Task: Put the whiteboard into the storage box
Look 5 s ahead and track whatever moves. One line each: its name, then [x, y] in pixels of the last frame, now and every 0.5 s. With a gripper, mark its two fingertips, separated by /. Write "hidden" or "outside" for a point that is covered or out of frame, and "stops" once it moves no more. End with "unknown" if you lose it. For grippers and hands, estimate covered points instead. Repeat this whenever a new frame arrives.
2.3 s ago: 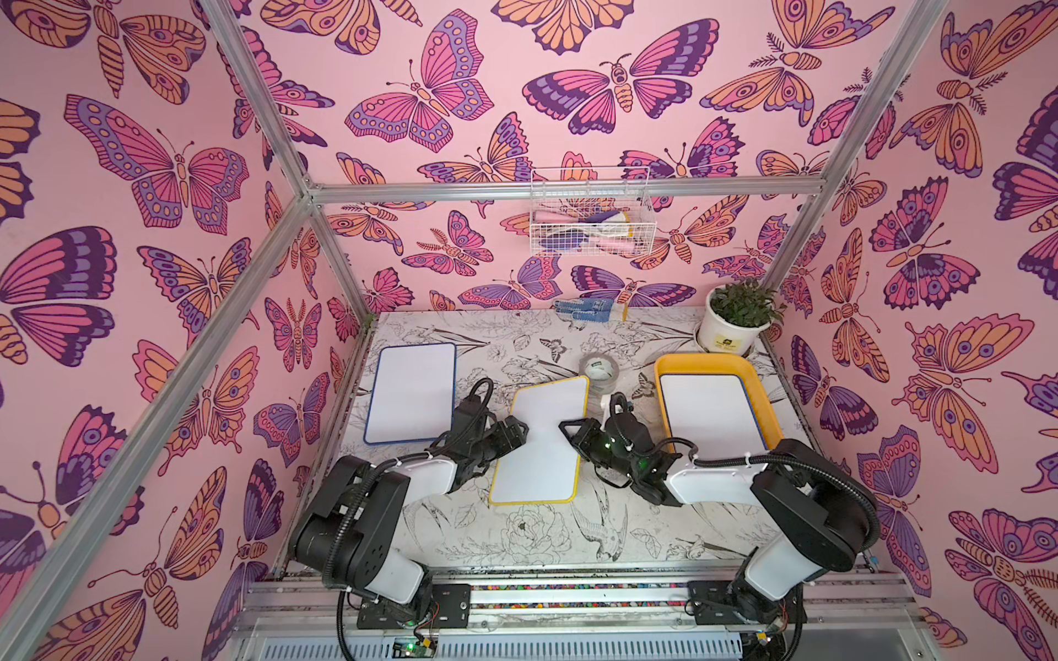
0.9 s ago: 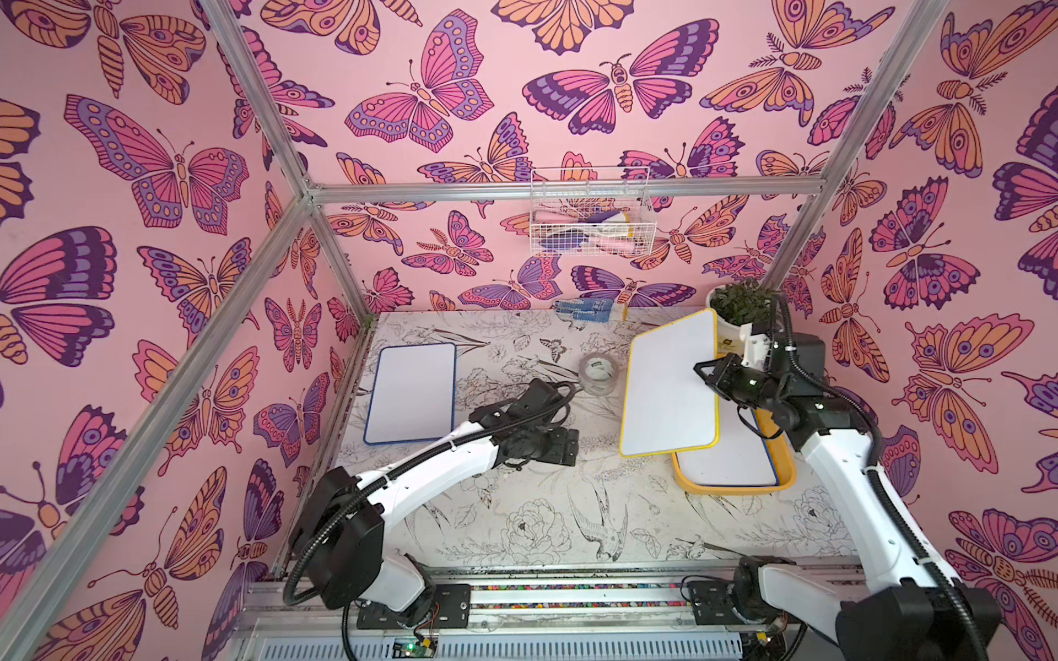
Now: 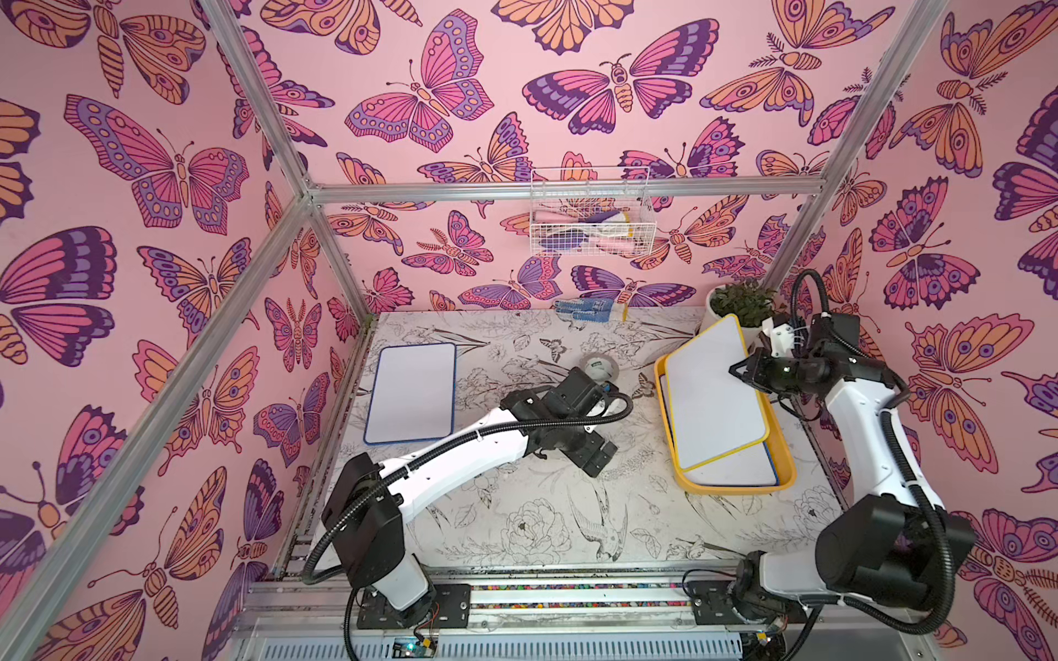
yellow-framed whiteboard: [712, 395] [716, 397] [709, 403] [709, 409] [709, 414] [709, 420] stops
blue-framed whiteboard: [412, 393] [412, 393] [412, 393] [412, 393] [412, 393] [412, 393] [412, 393] [412, 393] [412, 393] [426, 396] [462, 411]
robot's left gripper: [575, 430]/[609, 460] [578, 428]/[612, 459] [573, 429]/[606, 459] [572, 428]/[605, 457] [562, 421]/[596, 447] [545, 411]/[582, 432] [491, 393]/[532, 399] [445, 400]/[485, 394] [450, 416]/[486, 408] [468, 416]/[504, 409] [509, 434]/[545, 429]
robot's right gripper: [730, 368]/[732, 370] [729, 369]/[732, 370] [722, 375]/[725, 377] [715, 373]/[733, 382] [715, 382]/[740, 394] [719, 394]/[750, 410] [750, 388]/[789, 411] [674, 399]/[716, 411] [595, 404]/[634, 404] [603, 400]/[643, 401] [604, 408]/[644, 409]

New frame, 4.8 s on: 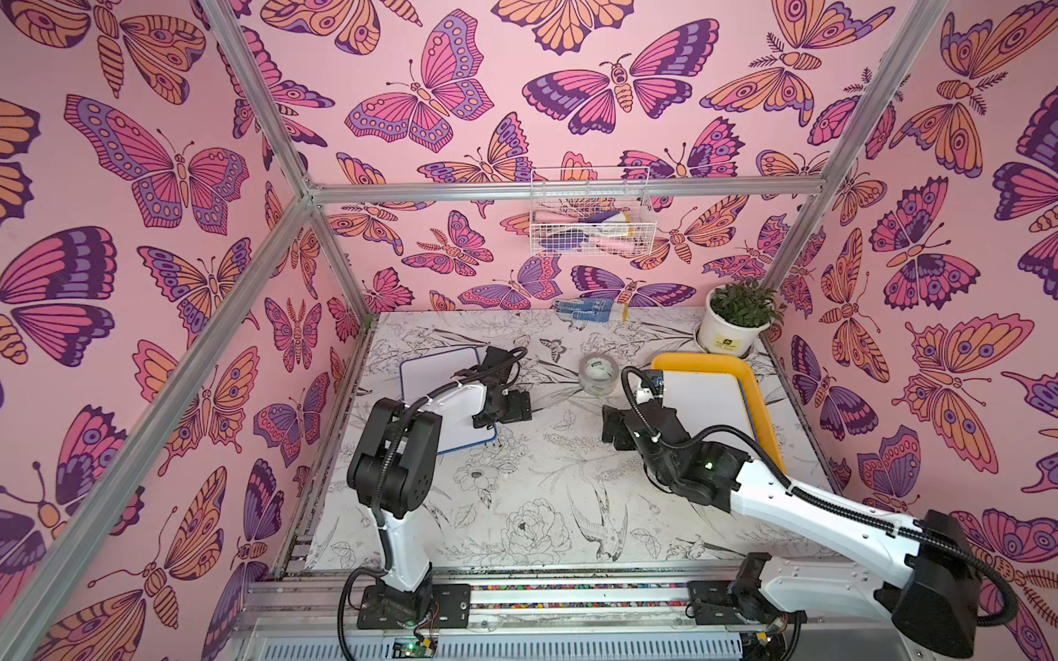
blue-framed whiteboard: [446, 400] [487, 428] [504, 440] [504, 440] [504, 440] [504, 440] [505, 438] [506, 439] [504, 444] [519, 445] [528, 449]
robot's left gripper: [494, 421]/[529, 415] [547, 462]/[584, 460] [538, 446]/[577, 445] [456, 452]/[495, 435] [442, 464]/[480, 444] [449, 459]/[485, 440] [454, 449]/[490, 432] [461, 446]/[496, 431] [462, 446]/[498, 434] [471, 437]/[505, 424] [489, 434]/[519, 420]
robot's right gripper: [604, 408]/[645, 408] [608, 405]/[647, 409] [624, 395]/[665, 403] [546, 427]/[584, 424] [526, 441]/[562, 432] [523, 438]/[559, 428] [512, 432]/[548, 423] [511, 427]/[544, 426] [519, 422]/[547, 436] [528, 424]/[549, 446] [530, 434]/[548, 457]

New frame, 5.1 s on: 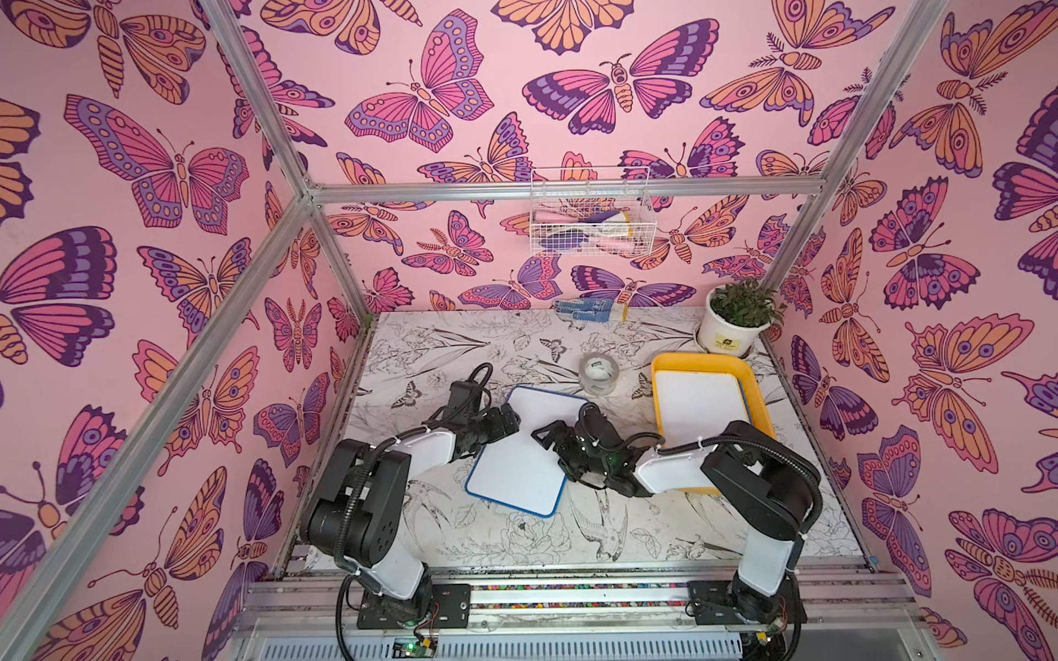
blue-framed whiteboard: [529, 449] [535, 451] [532, 450] [530, 446] [529, 446] [529, 449] [534, 445] [593, 404] [678, 383] [705, 390] [710, 393]
robot's left gripper: [490, 435]/[520, 421] [493, 442]/[522, 427] [491, 443]/[520, 427] [491, 443]/[520, 427] [491, 446]/[519, 430] [489, 454]/[517, 437] [481, 461]/[510, 444] [491, 452]/[524, 439] [556, 416]/[595, 425] [588, 424]/[620, 456] [599, 438]/[626, 478]
robot's right gripper: [533, 434]/[551, 457] [547, 430]/[563, 451] [547, 427]/[559, 443] [547, 427]/[553, 437] [548, 429]/[551, 433] [553, 437]/[554, 439] [554, 431]/[555, 432] [608, 388]/[610, 389] [704, 364]/[706, 365] [729, 368]/[731, 369] [727, 369]/[729, 370]

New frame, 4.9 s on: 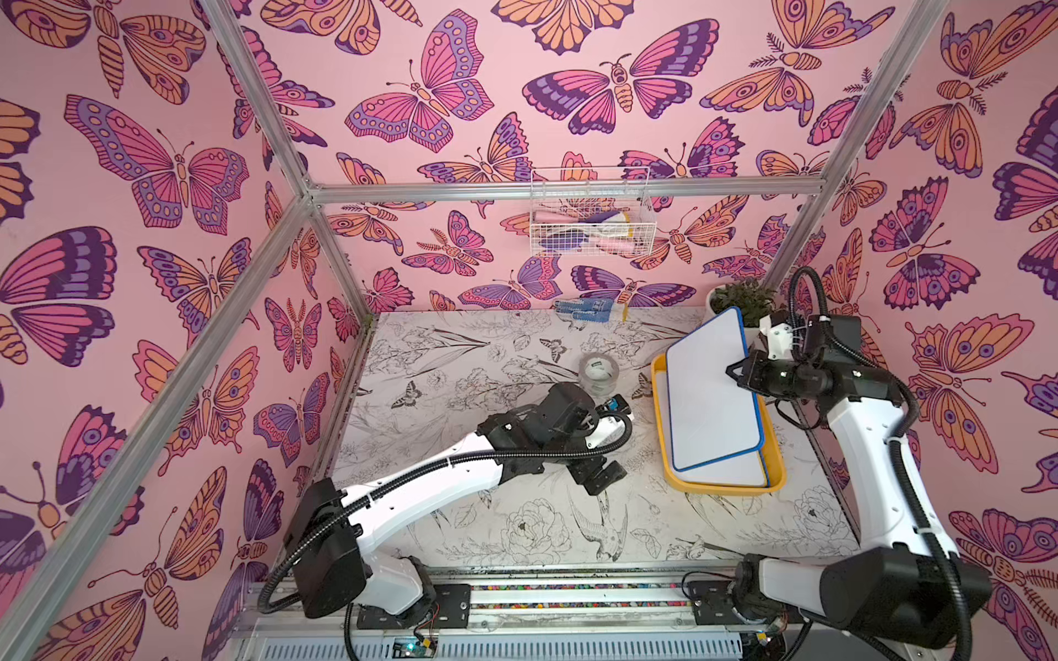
blue-framed whiteboard: [711, 392] [706, 399] [703, 404] [707, 408] [709, 411] [711, 416] [711, 422] stops
robot's left gripper: [597, 435]/[624, 474] [603, 439]/[628, 481] [602, 439]/[628, 480] [601, 438]/[627, 479] [601, 436]/[627, 477] [597, 435]/[625, 475] [596, 431]/[625, 471] [571, 406]/[607, 432] [500, 379]/[541, 386] [412, 385]/[456, 373] [378, 408]/[420, 393]
robot's right gripper: [727, 369]/[729, 370] [720, 373]/[722, 374] [714, 382]/[715, 383] [713, 378]/[726, 385] [714, 381]/[737, 393] [719, 390]/[750, 404] [733, 390]/[769, 406] [753, 387]/[792, 408] [751, 391]/[789, 414] [732, 404]/[770, 422] [723, 406]/[763, 421]

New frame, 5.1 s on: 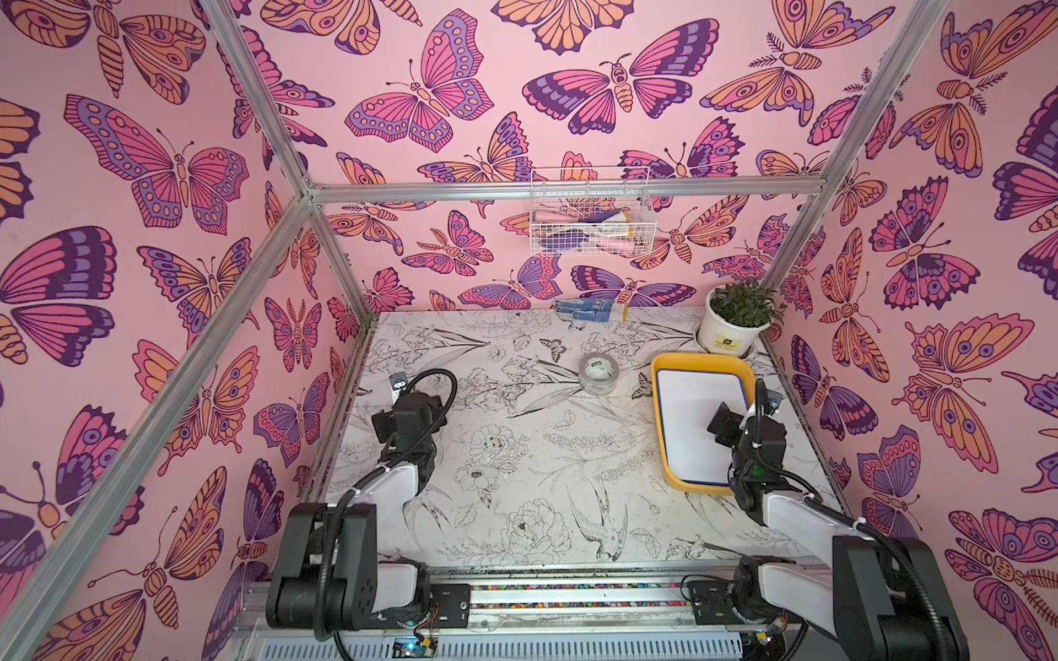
robot's left gripper: [384, 412]/[426, 399] [400, 408]/[441, 400] stops
robot's right gripper: [722, 405]/[762, 418] [716, 402]/[757, 413] [704, 403]/[745, 411] [699, 401]/[739, 408] stops

